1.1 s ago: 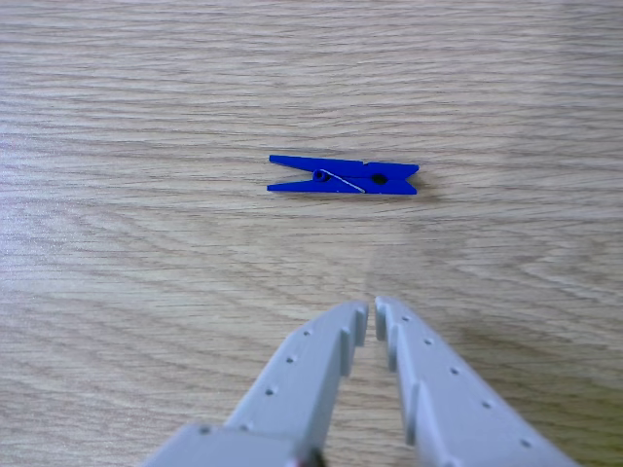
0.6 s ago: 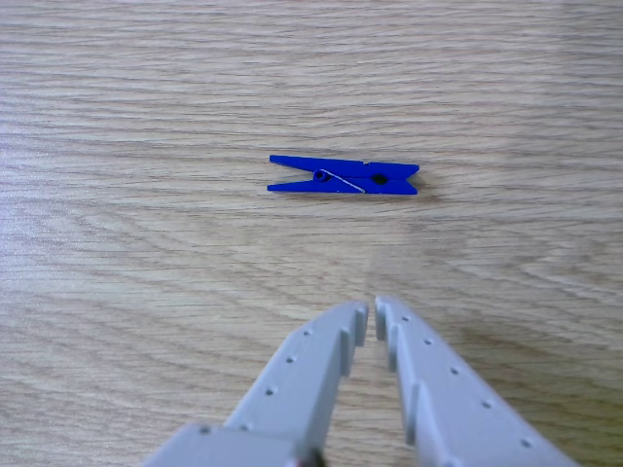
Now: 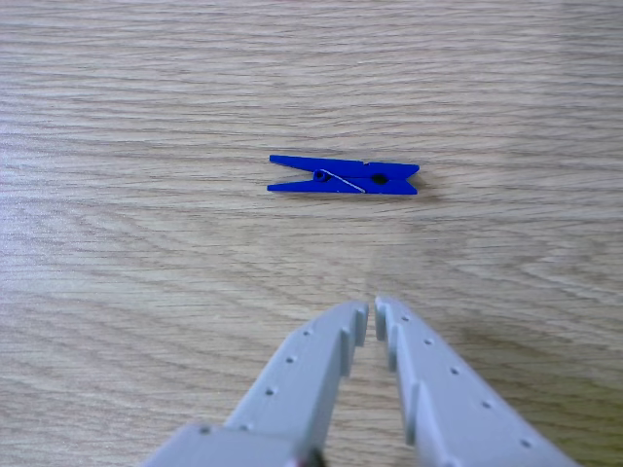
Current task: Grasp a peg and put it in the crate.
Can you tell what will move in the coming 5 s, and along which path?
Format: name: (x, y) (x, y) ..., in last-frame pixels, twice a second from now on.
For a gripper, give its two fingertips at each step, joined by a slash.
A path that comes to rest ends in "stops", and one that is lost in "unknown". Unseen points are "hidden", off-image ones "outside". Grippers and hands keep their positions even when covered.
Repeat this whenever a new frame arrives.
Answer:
blue clothes peg: (345, 176) (345, 176) (345, 176) (345, 176) (345, 156) (300, 204) (339, 244) (355, 285) (299, 321) (329, 322) (359, 302)
white robot gripper: (363, 306)/(381, 301) (363, 306)/(381, 301) (363, 306)/(381, 301) (363, 306)/(381, 301) (363, 306)/(381, 301) (364, 306)/(381, 303) (288, 303)/(381, 303) (227, 301)/(381, 303) (226, 300)/(381, 302) (250, 300)/(381, 301) (333, 302)/(384, 301)

